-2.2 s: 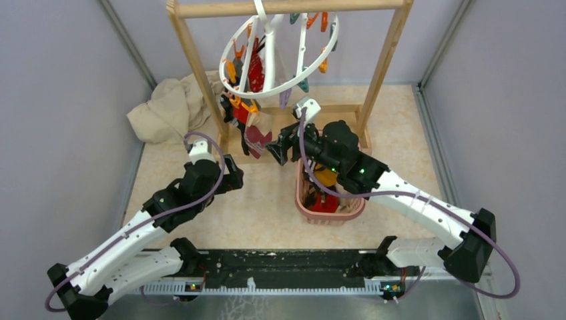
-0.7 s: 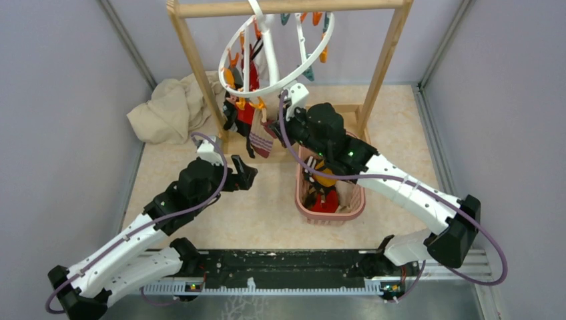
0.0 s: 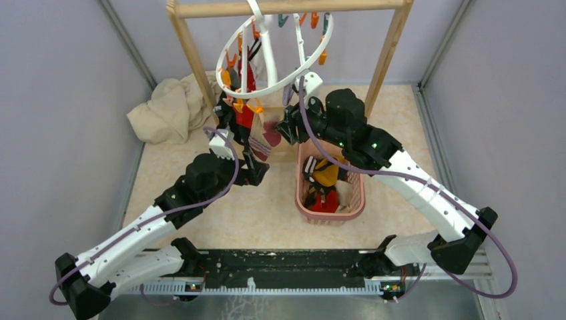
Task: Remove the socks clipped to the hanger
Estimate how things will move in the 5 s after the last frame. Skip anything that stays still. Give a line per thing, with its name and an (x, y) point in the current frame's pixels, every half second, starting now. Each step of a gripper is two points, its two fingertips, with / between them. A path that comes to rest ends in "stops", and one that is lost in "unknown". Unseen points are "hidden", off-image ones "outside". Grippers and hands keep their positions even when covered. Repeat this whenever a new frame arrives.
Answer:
beige sock with maroon toe and purple stripes: (264, 136) (254, 134) (253, 133) (257, 135) (261, 136) (266, 137) (264, 138) (255, 136) (248, 131) stops
plain red sock: (246, 121) (238, 120) (238, 119) (241, 120) (244, 120) (248, 120) (247, 121) (242, 121) (237, 119) stops
black sock: (237, 127) (229, 123) (229, 123) (232, 126) (234, 128) (235, 130) (234, 128) (232, 125) (229, 122) stops
robot's left gripper: (246, 161)/(268, 164) (241, 160)/(263, 164) (231, 164)/(253, 164) (229, 164)/(252, 164) (229, 164)/(251, 164) (233, 164)/(255, 165) (235, 162)/(256, 165) (236, 162)/(258, 165) (236, 162)/(258, 165) (233, 163)/(255, 165) (216, 169)/(239, 166)
robot's right gripper: (274, 126)/(284, 117) (281, 147)/(296, 135) (264, 146)/(275, 133) (255, 147)/(266, 134) (250, 142)/(251, 141) (259, 140)/(260, 139) (268, 141)/(272, 137) (264, 141)/(269, 135) (257, 144)/(262, 137) (250, 144)/(264, 128) (253, 146)/(257, 141)

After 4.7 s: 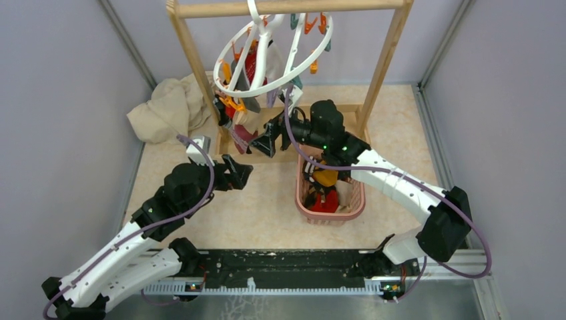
beige sock with maroon toe and purple stripes: (246, 130) (251, 133) (254, 134) (256, 135) (257, 136) (259, 138) (263, 143) (263, 146) (264, 146) stops
plain red sock: (234, 118) (238, 119) (241, 120) (244, 120) stops
robot's left gripper: (229, 165)/(251, 166) (209, 171)/(233, 166) (208, 173)/(231, 167) (208, 173)/(231, 167) (209, 173)/(232, 168) (217, 167)/(239, 166) (239, 161)/(259, 169) (243, 159)/(262, 168) (258, 164)/(261, 166) stops
robot's right gripper: (249, 142)/(263, 126) (250, 162)/(256, 156) (251, 154)/(263, 144) (254, 149)/(265, 142) (256, 143)/(257, 143) (263, 140)/(263, 140) (264, 152)/(264, 151) (265, 159)/(266, 158) (266, 159)/(266, 159) (265, 162)/(269, 154) (282, 148)/(292, 139)

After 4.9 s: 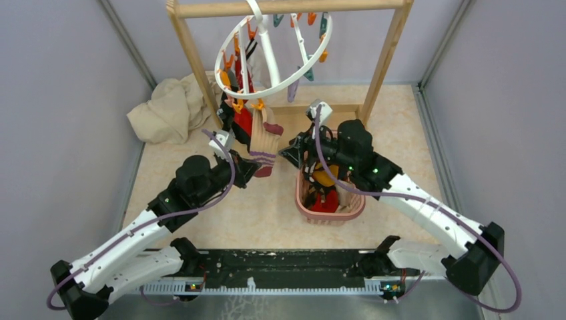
beige sock with maroon toe and purple stripes: (265, 142) (269, 141) (268, 141) (265, 141) (263, 142) (261, 144) (260, 144) (261, 145) (267, 150) (245, 182) (256, 168)
robot's right gripper: (280, 151)/(289, 142) (282, 138)/(293, 126) (259, 126)/(276, 109) (248, 117)/(271, 93) (250, 111)/(269, 90) (246, 102)/(262, 84) (242, 105)/(260, 86) (242, 100)/(258, 84) (247, 95)/(250, 92) (248, 95)/(253, 91) (247, 106)/(266, 90)

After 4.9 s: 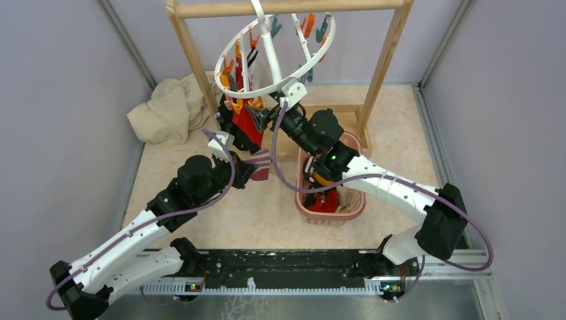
beige sock with maroon toe and purple stripes: (255, 170) (259, 161) (270, 155) (294, 152) (317, 162) (327, 181) (329, 192) stops
robot's left gripper: (257, 165)/(257, 165) (258, 153)/(258, 153) (269, 147)/(269, 147) (296, 138)/(296, 138) (324, 152)/(324, 152) (326, 174)/(327, 174) (312, 185)/(324, 191) (281, 176)/(294, 183) (243, 176)/(255, 176) (232, 182)/(249, 180) (232, 182)/(248, 180)
robot's right gripper: (246, 104)/(264, 89) (265, 118)/(289, 101) (304, 125)/(333, 115) (330, 127)/(361, 125) (340, 128)/(372, 128) (342, 132)/(373, 132) (342, 132)/(374, 133) (330, 136)/(361, 134) (298, 140)/(320, 131) (255, 162)/(276, 142) (245, 143)/(268, 127)

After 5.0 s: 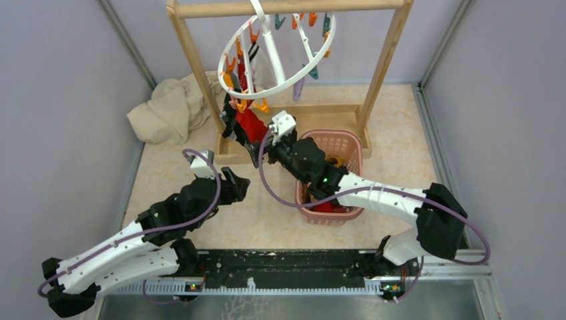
plain red sock: (252, 127) (253, 125) (255, 123) (257, 124) (255, 133) (270, 131) (285, 130) (282, 139) (277, 143) (274, 142) (272, 141)
black sock: (241, 131) (243, 131) (239, 131) (233, 129) (237, 128) (246, 130) (254, 131) (256, 131) (252, 130) (249, 128) (246, 127)
robot's left gripper: (232, 182)/(248, 180) (234, 182)/(250, 181) (238, 182)/(254, 182) (247, 181)/(264, 182) (246, 182)/(263, 182) (249, 179)/(271, 181) (263, 173)/(283, 181) (271, 164)/(292, 174) (271, 159)/(292, 170) (281, 163)/(286, 165) (278, 165)/(282, 167)
robot's right gripper: (245, 144)/(269, 127) (260, 131)/(263, 130) (265, 125)/(266, 125) (267, 128)/(267, 127) (265, 136)/(265, 136) (274, 138)/(274, 138) (295, 130)/(295, 130) (289, 145)/(289, 145) (282, 154)/(283, 154) (281, 159)/(281, 158) (277, 162)/(283, 156)

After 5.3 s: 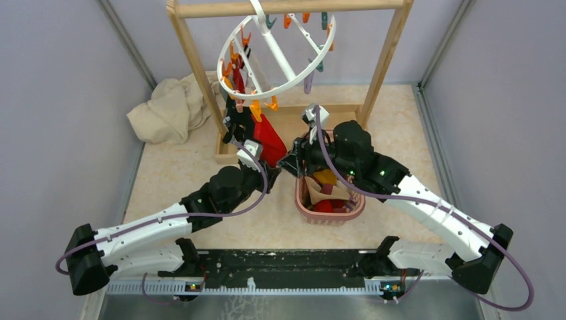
robot's right gripper: (277, 162)/(287, 153) (280, 164)/(299, 148) (288, 162)/(310, 147) (292, 161)/(314, 146) (291, 161)/(313, 147) (290, 161)/(312, 147) (290, 161)/(311, 148) (291, 161)/(313, 149) (290, 159)/(309, 147) (274, 143)/(285, 132) (260, 126)/(270, 116)

